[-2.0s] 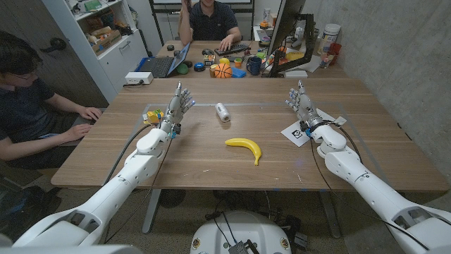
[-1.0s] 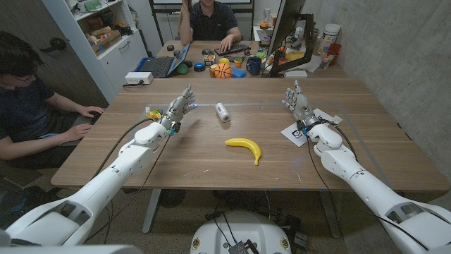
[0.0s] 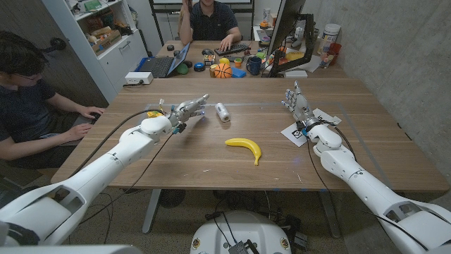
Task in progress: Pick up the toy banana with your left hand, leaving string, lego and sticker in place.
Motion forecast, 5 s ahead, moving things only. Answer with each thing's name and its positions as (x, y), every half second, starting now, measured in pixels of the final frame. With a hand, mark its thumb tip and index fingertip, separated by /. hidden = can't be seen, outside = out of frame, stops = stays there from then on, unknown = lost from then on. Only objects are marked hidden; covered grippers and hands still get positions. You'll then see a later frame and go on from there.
left robot hand: (209, 95)/(206, 99) (211, 94)/(209, 99) (219, 91)/(216, 92) (228, 95)/(225, 92) (236, 101)/(233, 96) (244, 107)/(241, 100) (248, 117)/(247, 108) (250, 123)/(251, 113) (251, 127)/(254, 116) (248, 130)/(254, 118) (246, 132)/(255, 121)
right robot hand: (296, 81)/(288, 90) (296, 83)/(288, 91) (295, 83)/(288, 92) (297, 83)/(289, 91) (302, 79)/(293, 86) (304, 78)/(295, 85) (306, 76)/(296, 83) (308, 73)/(298, 80) stops

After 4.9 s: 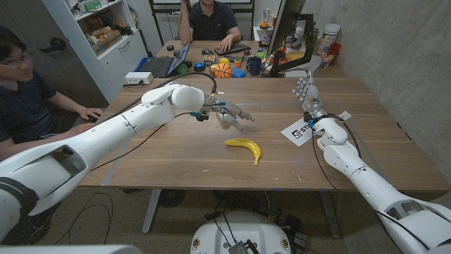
yellow toy banana: (247, 146) (247, 146) (247, 146) (247, 146) (247, 146) (247, 146) (247, 148) (247, 147) (247, 145) (248, 140) (248, 130)
left robot hand: (246, 132)/(254, 121) (245, 135)/(256, 123) (245, 140)/(256, 126) (243, 145)/(254, 131) (242, 148)/(253, 135) (242, 148)/(253, 137) (241, 145)/(251, 139) (242, 144)/(251, 139) (243, 142)/(252, 136) (244, 137)/(251, 131) (245, 129)/(251, 121)
side-seated person's right hand: (83, 125)/(95, 123) (82, 126)/(94, 125) (80, 127)/(92, 127) (80, 126)/(92, 125) (80, 126)/(91, 126) (79, 128)/(90, 128) (80, 127)/(91, 127) (82, 125)/(94, 124) (47, 100)/(60, 92) (21, 80)/(29, 67) (24, 79)/(26, 67)

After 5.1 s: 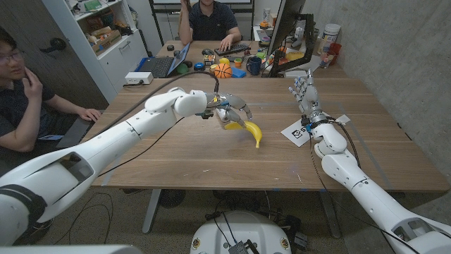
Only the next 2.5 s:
yellow toy banana: (248, 128) (251, 120) (253, 112) (254, 103) (254, 93) (254, 85)
left robot hand: (245, 127)/(251, 119) (247, 119)/(253, 110) (249, 112)/(255, 103) (250, 103)/(256, 94) (251, 93)/(256, 82) (250, 85)/(255, 74)
side-seated person's right hand: (25, 80)/(26, 68) (81, 124)/(94, 123) (80, 126)/(92, 126) (78, 128)/(89, 126) (71, 129)/(81, 127) (66, 130)/(75, 128)

